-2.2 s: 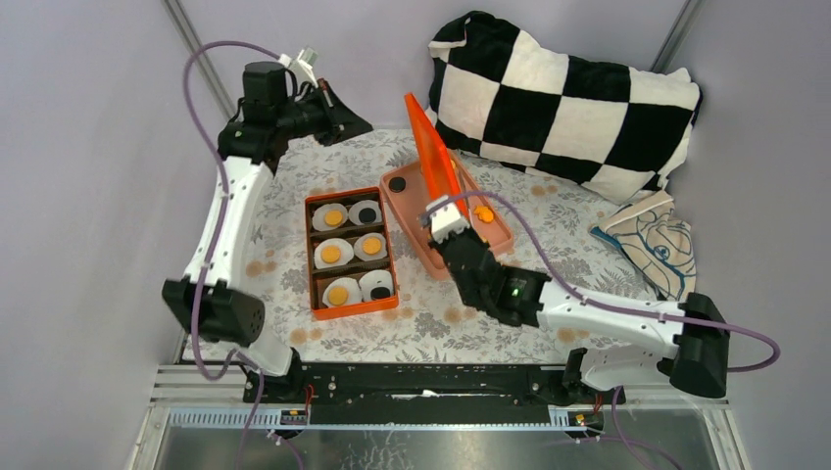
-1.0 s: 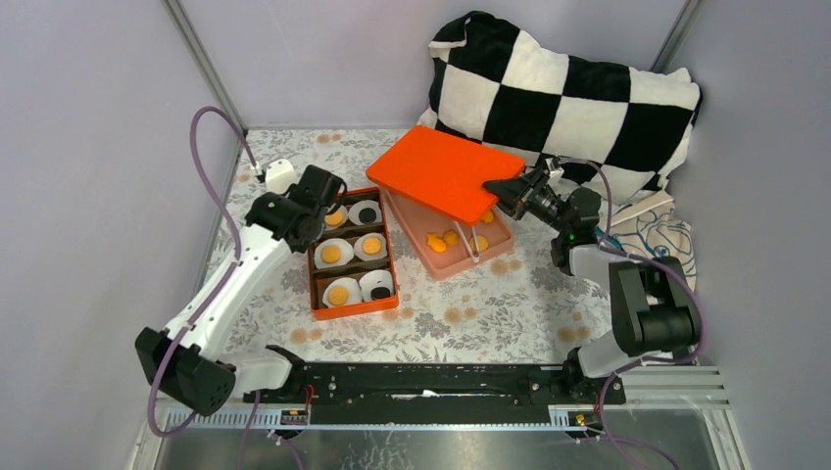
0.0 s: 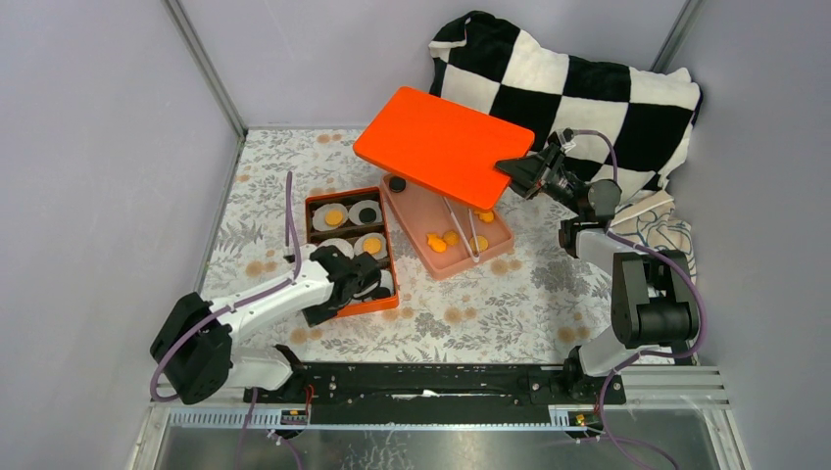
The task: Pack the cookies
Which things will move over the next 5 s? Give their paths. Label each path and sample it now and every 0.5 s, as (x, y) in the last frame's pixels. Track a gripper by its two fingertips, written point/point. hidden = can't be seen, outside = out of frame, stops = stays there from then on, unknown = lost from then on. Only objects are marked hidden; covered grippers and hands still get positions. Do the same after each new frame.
orange box lid: (443, 148) (441, 152) (445, 153) (476, 143) (485, 143) (483, 145) (480, 153) (468, 168) (453, 185) (397, 241) (386, 244)
orange box with cookies in paper cups: (351, 252) (353, 252) (377, 243) (403, 227) (406, 230) (406, 231) (397, 241) (392, 254) (384, 269) stops
pink tray with cookies and tongs: (447, 216) (447, 216) (455, 211) (485, 197) stops
robot's left gripper: (310, 318)/(310, 318) (301, 303)/(301, 303) (360, 299)/(360, 299) (402, 281)/(402, 281) (399, 204)/(399, 204) (351, 211)/(351, 211) (341, 247)/(341, 247) (370, 282)/(370, 282) (371, 210)/(371, 210) (345, 223)/(345, 223) (335, 237)/(335, 237)
robot's right gripper: (495, 163)/(494, 165) (494, 166)/(493, 168) (498, 167)/(496, 169) (518, 169)/(517, 170) (519, 166)/(519, 168) (517, 167)/(517, 168) (515, 173)/(515, 174) (513, 180)/(513, 182) (500, 192)/(500, 194) (439, 241)/(439, 243) (420, 239)/(420, 242)

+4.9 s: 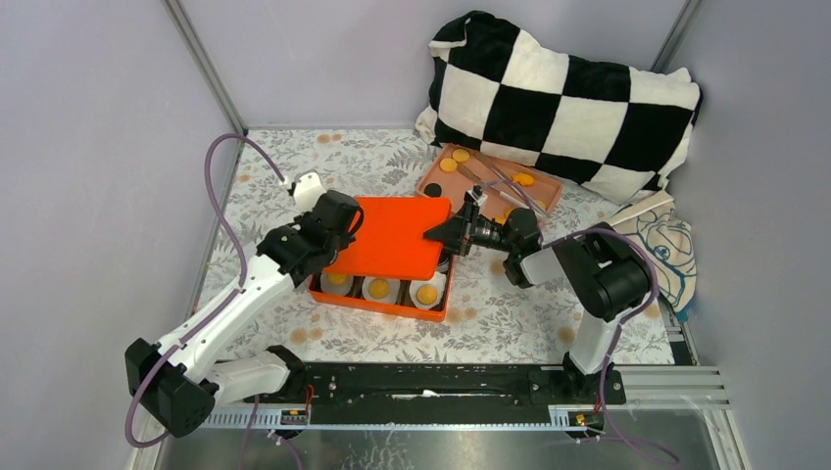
orange box lid: (387, 238) (382, 263) (388, 267) (399, 266) (400, 271) (400, 273) (400, 271) (403, 261) stops
orange box with cookies in paper cups: (383, 271) (383, 271) (389, 275) (398, 278) (399, 279) (399, 279) (399, 277) (403, 268) (405, 261) stops
robot's left gripper: (336, 232)/(336, 232) (335, 238)/(335, 238) (343, 254)/(343, 254) (357, 266)/(357, 266) (373, 260)/(373, 260) (308, 243)/(308, 243) (323, 280)/(323, 280) (327, 274)/(327, 274) (324, 268)/(324, 268) (350, 256)/(350, 256) (371, 250)/(371, 250)
robot's right gripper: (423, 235)/(423, 237) (426, 261)/(426, 263) (433, 272)/(433, 274) (450, 254)/(462, 262) (478, 266)/(495, 276) (497, 286)/(500, 287) (482, 288)/(484, 288) (465, 265)/(466, 266) (478, 229)/(480, 229) (469, 216)/(472, 216) (452, 243)/(455, 242)

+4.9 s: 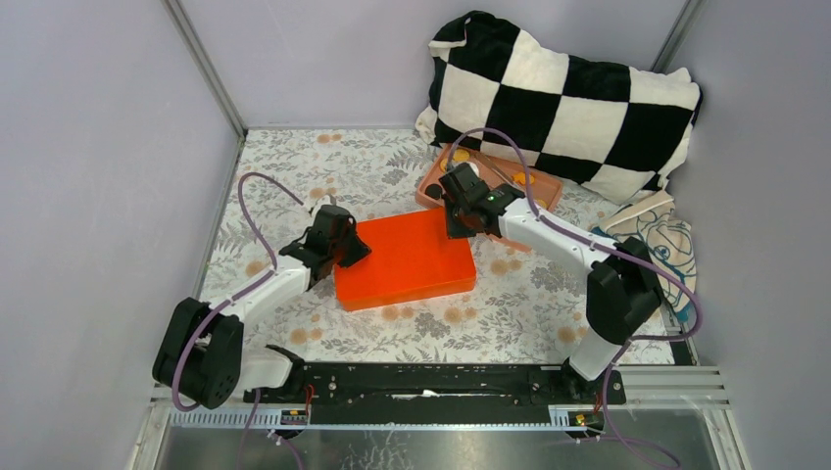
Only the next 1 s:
robot's right gripper: (451, 233)/(454, 233) (455, 243)/(461, 242) (461, 213)/(472, 213)

